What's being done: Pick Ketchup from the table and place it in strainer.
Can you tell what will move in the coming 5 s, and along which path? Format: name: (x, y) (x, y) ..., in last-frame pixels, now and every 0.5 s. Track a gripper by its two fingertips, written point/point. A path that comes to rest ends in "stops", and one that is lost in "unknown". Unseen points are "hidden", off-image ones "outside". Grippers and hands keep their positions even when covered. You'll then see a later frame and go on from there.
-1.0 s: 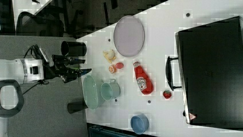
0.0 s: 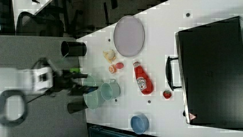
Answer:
red ketchup bottle: (143, 79) (143, 79) (143, 79) (143, 79) (135, 77) (118, 73) (101, 70) (82, 77) (76, 84) (85, 90) (93, 96)
robot gripper: (98, 88)/(88, 76) (115, 84)/(107, 76) (133, 79)/(127, 77) (146, 81)/(140, 80) (144, 82)/(138, 81) (127, 80)/(121, 79) (110, 78)/(105, 77) (91, 85)/(86, 84) (81, 91)/(76, 89) (83, 94)/(77, 91) (85, 98)/(78, 93)

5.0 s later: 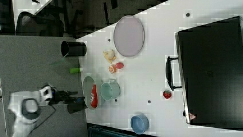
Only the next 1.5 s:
robot gripper: (85, 98)/(78, 93) (74, 86)/(65, 74) (86, 92)/(79, 76) (95, 96)/(89, 77)

